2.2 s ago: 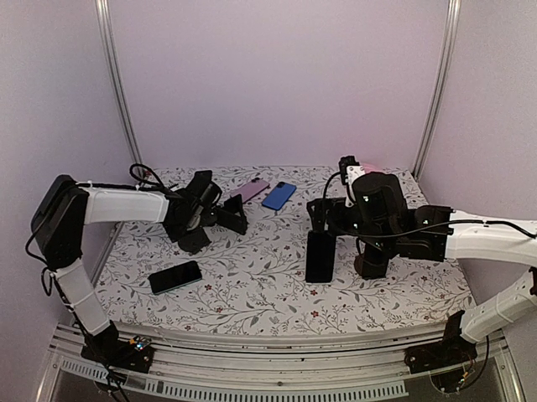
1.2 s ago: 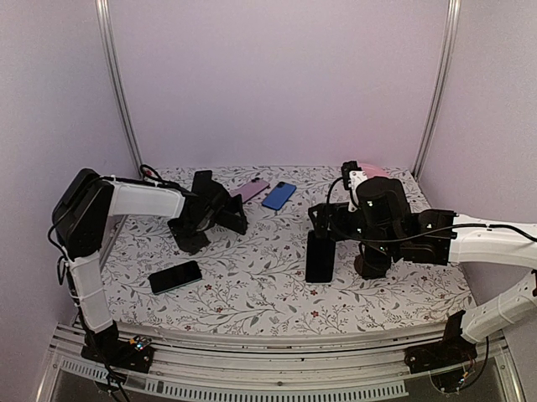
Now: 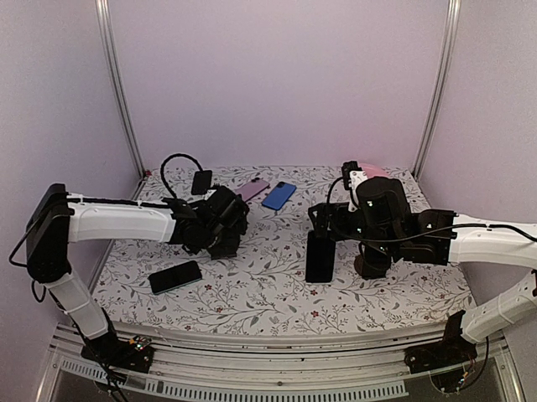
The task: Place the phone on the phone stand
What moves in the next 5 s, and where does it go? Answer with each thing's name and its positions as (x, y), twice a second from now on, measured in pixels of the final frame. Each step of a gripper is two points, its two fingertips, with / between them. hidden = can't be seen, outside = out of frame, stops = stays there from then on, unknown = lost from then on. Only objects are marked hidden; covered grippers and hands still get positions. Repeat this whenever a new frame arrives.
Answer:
black round-base phone stand: (224, 244) (250, 258) (261, 265) (262, 268) stops
robot's left gripper: (210, 228)/(233, 228) (246, 246)/(269, 251) (252, 250)/(275, 255) (252, 251)/(276, 255) (249, 251)/(282, 256) (249, 251)/(282, 257) (248, 255)/(280, 261) (249, 258)/(282, 263) (250, 261)/(283, 266) (248, 257)/(282, 262) (247, 247)/(281, 252)

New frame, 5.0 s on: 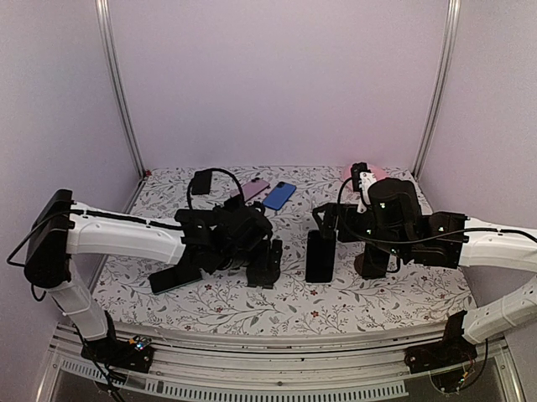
black phone: (175, 277) (175, 277) (175, 277) (176, 272) (183, 265) (190, 262) (195, 266) (194, 273) (194, 275) (196, 270) (195, 261)
robot's left gripper: (247, 247)/(281, 252) (205, 256)/(239, 251) (165, 296)/(194, 282) (163, 288)/(187, 269) (154, 267)/(180, 251) (163, 256)/(190, 245) (168, 265)/(196, 253) (166, 275)/(191, 259) (166, 278)/(188, 261) (174, 260)/(193, 247) (168, 252)/(194, 240)
robot's right gripper: (315, 211)/(349, 212) (316, 210)/(350, 211) (315, 211)/(348, 212) (316, 214)/(349, 214) (320, 212)/(353, 213) (327, 213)/(359, 215) (331, 215)/(363, 217) (337, 214)/(368, 217) stops

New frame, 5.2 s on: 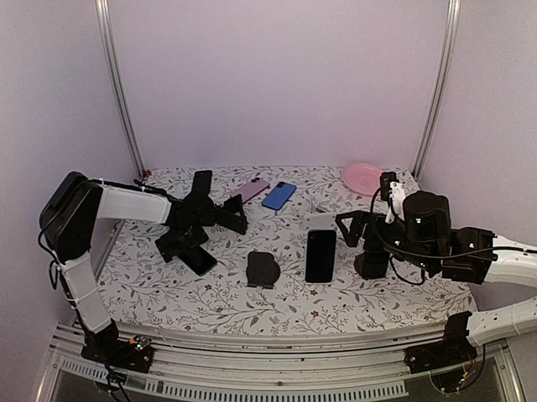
black phone: (195, 257) (194, 258) (194, 259) (196, 265) (196, 267) (194, 270) (194, 271) (194, 271) (194, 276) (194, 282) (195, 284)
robot's left gripper: (169, 255)/(195, 241) (173, 259)/(198, 243) (177, 255)/(197, 244) (179, 254)/(201, 245) (186, 247)/(205, 239) (175, 254)/(203, 244) (175, 261)/(204, 254) (181, 257)/(202, 251) (180, 263)/(202, 256) (184, 271)/(203, 261) (186, 274)/(204, 262)
robot's right gripper: (338, 217)/(368, 220) (340, 216)/(370, 219) (337, 218)/(366, 221) (275, 238)/(307, 234) (225, 254)/(256, 245) (214, 257)/(245, 244) (225, 244)/(257, 233) (225, 244)/(257, 234) (218, 265)/(247, 255) (206, 280)/(232, 274) (199, 293)/(218, 290)

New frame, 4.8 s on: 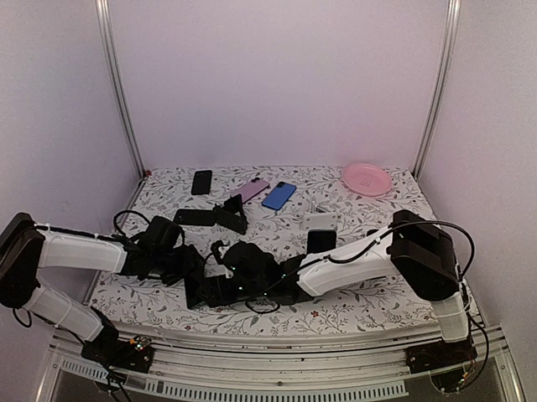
black phone: (195, 284) (196, 284) (196, 281) (208, 269) (220, 260) (232, 260) (237, 260) (237, 259) (239, 262) (252, 261) (257, 261)
robot's left gripper: (186, 273)/(204, 262) (187, 274)/(205, 263) (183, 268)/(201, 254) (174, 248)/(197, 233) (195, 239)/(222, 227) (209, 240)/(238, 229) (221, 238)/(246, 228) (225, 237)/(248, 228) (227, 237)/(252, 232) (238, 233)/(266, 234) (244, 233)/(272, 233)
robot's right gripper: (198, 292)/(220, 287) (197, 291)/(211, 290) (202, 287)/(204, 287) (214, 283)/(216, 283) (228, 270)/(230, 270) (240, 272)/(242, 271) (243, 270)/(246, 269) (244, 270)/(246, 269) (246, 252)/(269, 246) (302, 221)/(323, 221) (326, 217)/(345, 219)

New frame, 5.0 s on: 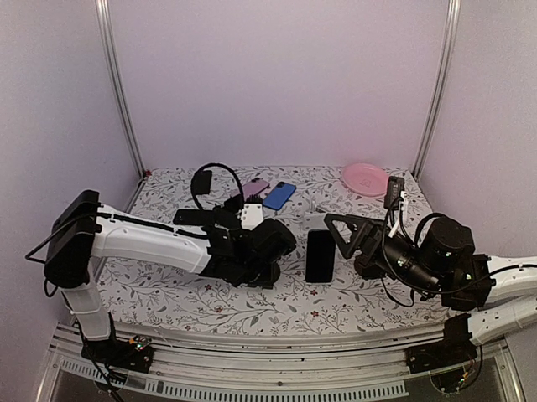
robot's left gripper: (244, 233)/(272, 234) (246, 237)/(274, 237) (246, 238)/(273, 237) (242, 239)/(278, 237) (243, 234)/(280, 231) (239, 227)/(277, 225) (225, 223)/(260, 218) (203, 217)/(234, 208) (210, 212)/(238, 203) (212, 221)/(233, 210) (219, 220)/(228, 215)
robot's right gripper: (326, 218)/(345, 219) (328, 218)/(347, 219) (328, 221)/(347, 221) (328, 221)/(347, 221) (323, 224)/(346, 224) (322, 226)/(346, 226) (326, 226)/(349, 227) (331, 228)/(356, 230) (333, 233)/(358, 234) stops

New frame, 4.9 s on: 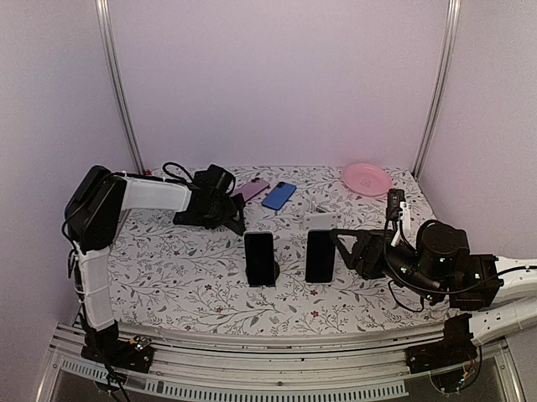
black folding phone stand: (230, 215) (216, 229) (204, 219) (227, 222) (229, 201) (227, 204) (221, 208) (212, 210) (201, 208) (197, 222) (194, 217)
robot's left gripper: (219, 219)/(229, 214) (203, 230)/(205, 230) (192, 216)/(193, 216) (212, 220)/(213, 221) (210, 200)/(212, 201) (209, 204)/(211, 205) (205, 209)/(207, 210) (196, 211)/(198, 212) (186, 210)/(188, 212) (166, 223)/(192, 228) (157, 252)/(177, 245)
robot's right gripper: (331, 233)/(357, 234) (315, 231)/(344, 231) (286, 226)/(316, 225) (261, 225)/(286, 231) (261, 221)/(270, 237) (255, 224)/(260, 237) (247, 219)/(250, 228) (237, 217)/(239, 224) (229, 216)/(229, 218) (221, 222)/(221, 222) (208, 214)/(208, 214)

